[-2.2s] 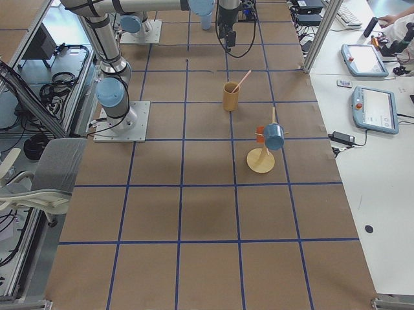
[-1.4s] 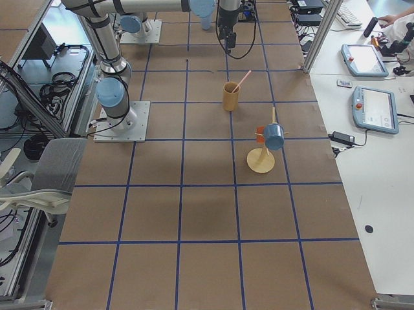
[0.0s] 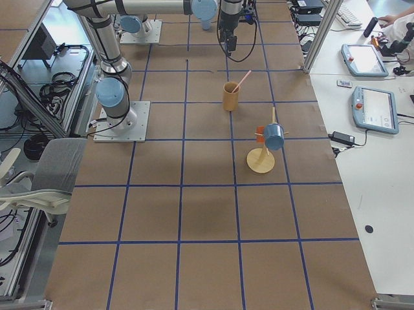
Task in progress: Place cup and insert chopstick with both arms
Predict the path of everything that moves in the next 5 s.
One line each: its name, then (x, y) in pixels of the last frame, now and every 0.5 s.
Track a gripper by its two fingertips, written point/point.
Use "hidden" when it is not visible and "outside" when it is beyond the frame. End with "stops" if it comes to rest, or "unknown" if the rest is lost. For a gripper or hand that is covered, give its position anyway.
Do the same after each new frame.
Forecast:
light blue cup: (206, 20) (206, 20) (206, 20) (206, 20) (206, 20) (206, 20) (206, 20) hidden hidden hidden (225, 44)
pink chopstick: (238, 86) (238, 86) (238, 86) (238, 86) (238, 86) (238, 86) (237, 87) (236, 87) (235, 87) (234, 84) (234, 75)
robot's left gripper: outside outside outside outside outside/(209, 4) (206, 7)/(206, 14) (204, 10)/(204, 17) (205, 16)/(205, 17) (210, 15)/(210, 15) (217, 25)/(217, 26) (227, 38)/(228, 39)
robot's right gripper: (222, 42)/(228, 56) (223, 42)/(228, 55) (229, 44)/(234, 57) (250, 56)/(255, 69) (248, 72)/(253, 84) (240, 74)/(245, 86) (240, 76)/(243, 83) (241, 76)/(243, 81) (241, 77)/(242, 78) (241, 74)/(242, 75) (241, 59)/(241, 60)

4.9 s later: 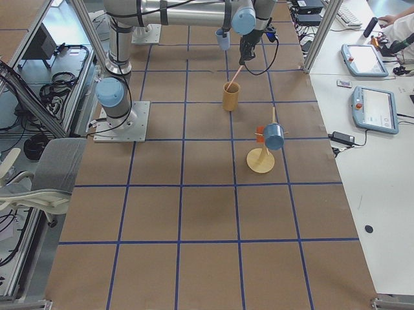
light blue cup: (223, 40) (231, 53) (232, 58) (232, 61) stops
pink chopstick: (234, 78) (235, 65) (238, 61) (241, 58) (243, 54) (241, 50) (239, 49) (238, 50) (236, 50) (234, 53) (236, 55)
robot's left gripper: (224, 35)/(224, 35) (234, 48)/(234, 49) (232, 56)/(232, 57) (233, 46)/(237, 52) (233, 19)/(236, 26) outside outside outside stops
robot's right gripper: (241, 64)/(241, 65) (240, 49)/(241, 50) (244, 42)/(244, 43) (245, 42)/(245, 43) (246, 39)/(247, 40) (243, 35)/(243, 36) (242, 31)/(242, 32) (240, 30)/(240, 31) (238, 35)/(238, 36) (236, 40)/(236, 41) (236, 39)/(236, 41)

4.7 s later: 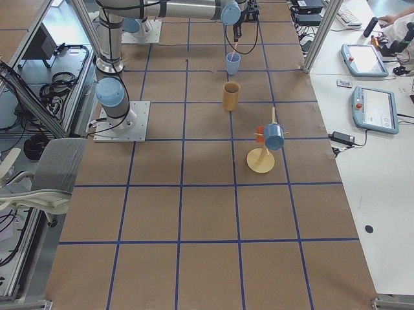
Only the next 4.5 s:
robot's right gripper: (236, 40)/(236, 41) (236, 37)/(237, 41) (241, 30)/(243, 38) (246, 38)/(249, 48) (236, 42)/(242, 54) (237, 42)/(240, 56) (233, 42)/(235, 55) (230, 37)/(230, 51) (227, 33)/(227, 47) (226, 35)/(226, 49)

